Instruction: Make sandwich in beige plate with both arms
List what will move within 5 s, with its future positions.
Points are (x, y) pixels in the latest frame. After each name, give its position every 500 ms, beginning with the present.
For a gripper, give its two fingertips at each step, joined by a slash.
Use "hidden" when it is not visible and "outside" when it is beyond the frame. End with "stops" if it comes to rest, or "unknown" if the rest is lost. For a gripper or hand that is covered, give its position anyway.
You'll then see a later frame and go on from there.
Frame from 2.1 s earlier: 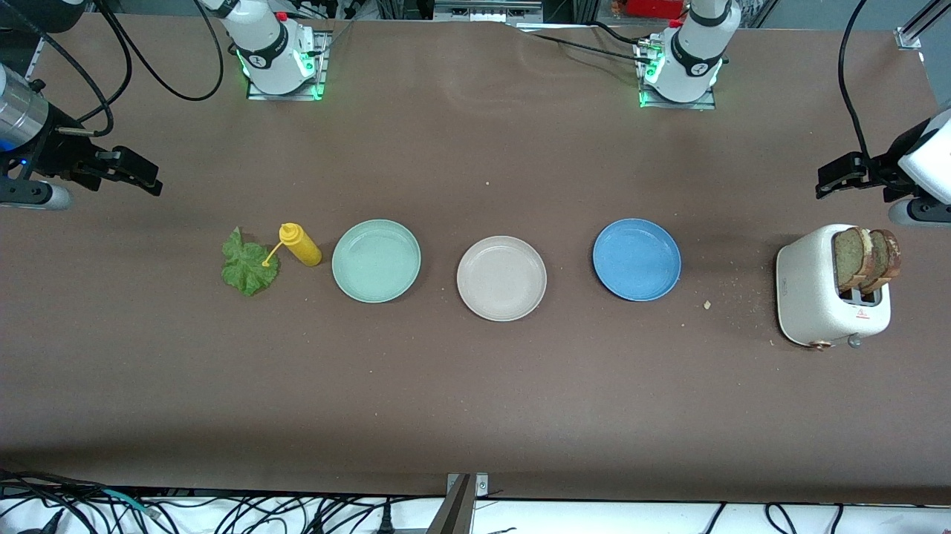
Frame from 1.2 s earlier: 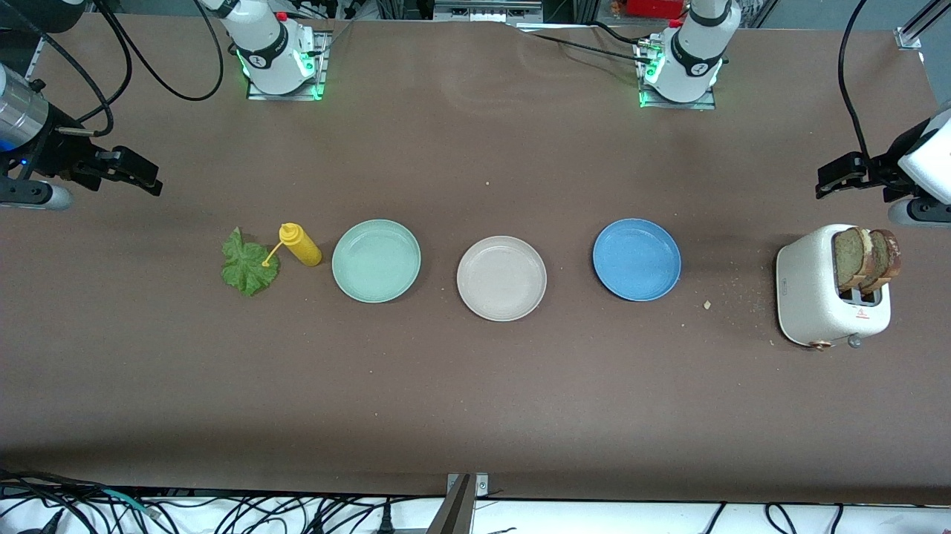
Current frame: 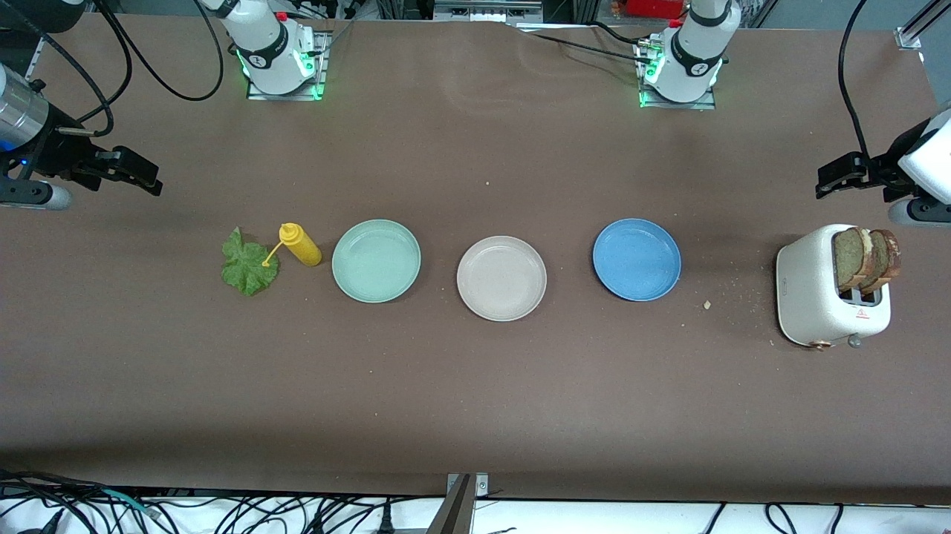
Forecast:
robot's left gripper: (820, 192)/(883, 195) (820, 192)/(883, 195) (820, 192)/(883, 195) (822, 193)/(885, 196) (822, 193)/(885, 196) (821, 194)/(884, 197) (821, 194)/(884, 197) (823, 194)/(886, 197) (852, 221)/(911, 226) (843, 254)/(894, 259) (835, 260)/(884, 264)

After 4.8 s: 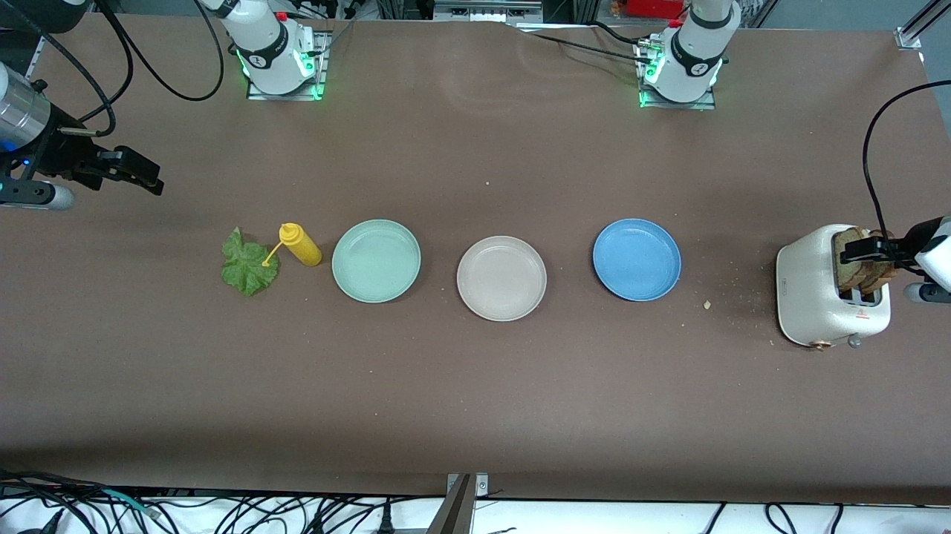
bread slice: (851, 261) (851, 261) (852, 261) (876, 258) (871, 254) (756, 251) (659, 256) (564, 263) (511, 274) (497, 280) (500, 281)
robot's left gripper: (843, 259)/(893, 263) (830, 260)/(875, 264) (841, 259)/(856, 260) (876, 259)/(881, 260) (905, 243)/(911, 244) (777, 246)/(781, 247) (642, 241)/(645, 243) (558, 259)/(561, 260) (515, 277)/(518, 278) (503, 280)/(506, 281) (502, 280)/(514, 283)

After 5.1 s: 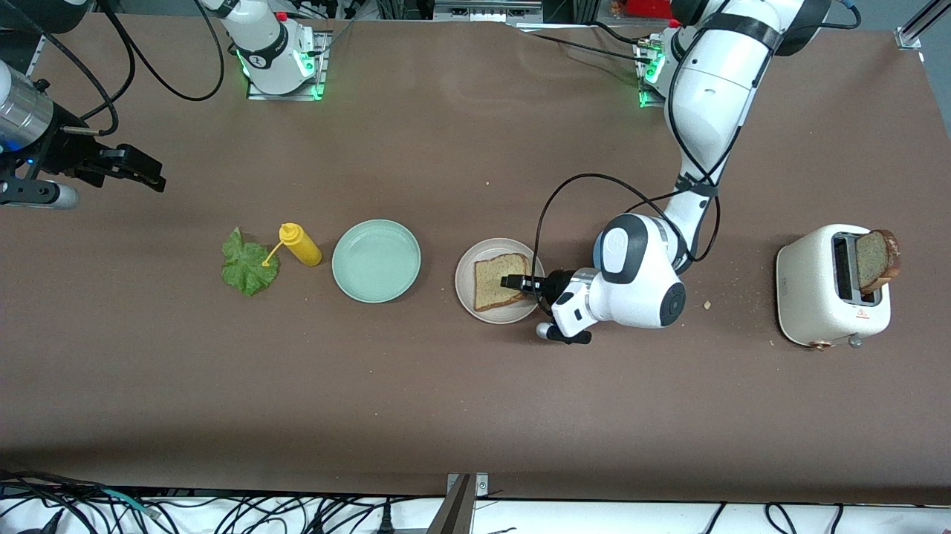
robot's left gripper: (502, 281)/(519, 285) (533, 300)/(562, 305) (648, 337)/(681, 337) (750, 331)/(794, 332) (780, 321)/(828, 322) (795, 302)/(845, 303) (808, 297)/(862, 298) (809, 298)/(863, 299) (805, 306)/(861, 307) stops
robot's right gripper: (104, 182)/(160, 186) (104, 182)/(160, 186) (103, 182)/(160, 186) (103, 182)/(160, 186) (104, 180)/(160, 185) (125, 179)/(179, 181) (154, 216)/(202, 199) (179, 248)/(211, 215) (210, 253)/(230, 213) (229, 261)/(242, 221) (250, 255)/(256, 214)

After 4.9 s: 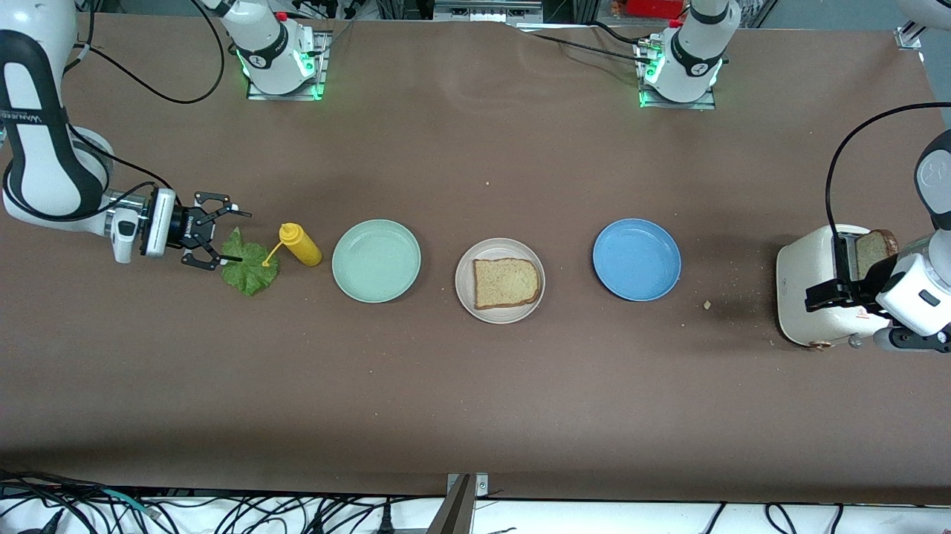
yellow mustard bottle: (300, 245) (300, 245) (300, 245) (301, 244) (303, 244) (303, 246) (341, 252) (390, 250) (399, 237) (407, 229) (419, 226)
robot's right gripper: (242, 257)/(251, 217) (257, 249)/(261, 208) (279, 252)/(281, 213) (297, 252)/(297, 214) (305, 250)/(305, 230) (301, 250)/(300, 236) (339, 249)/(338, 245) (409, 249)/(410, 245) (414, 244)/(415, 240) (428, 232)/(428, 229) (443, 231)/(443, 228)

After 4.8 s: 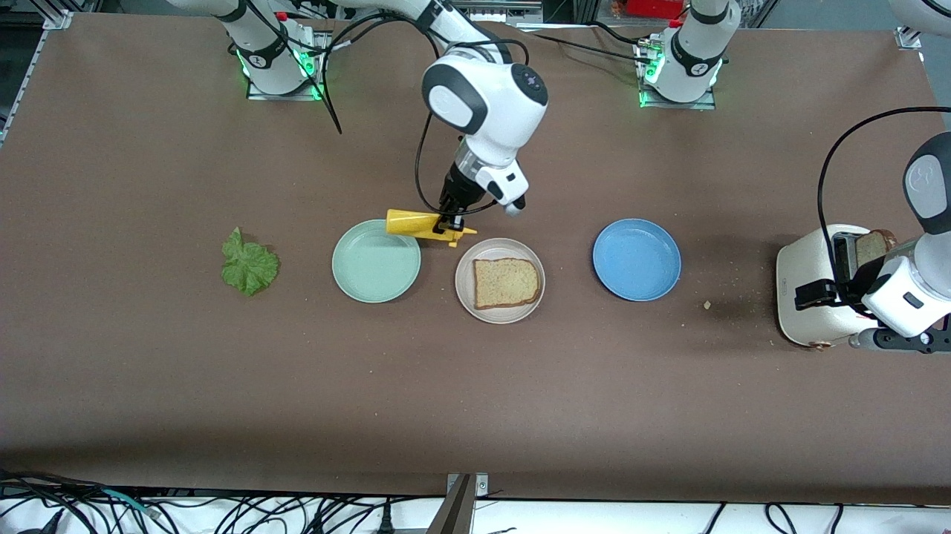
yellow mustard bottle: (422, 225) (416, 228) (409, 230) (376, 236) (342, 243) (308, 249) stops
robot's right gripper: (437, 231)/(437, 228) (439, 234)/(439, 231) (423, 237)/(424, 234) (406, 247)/(407, 244) (376, 259)/(376, 255) (314, 251)/(313, 247) (300, 243)/(298, 239) (302, 240)/(301, 237) (303, 246)/(297, 232) (265, 267)/(251, 229) (217, 264)/(208, 221)

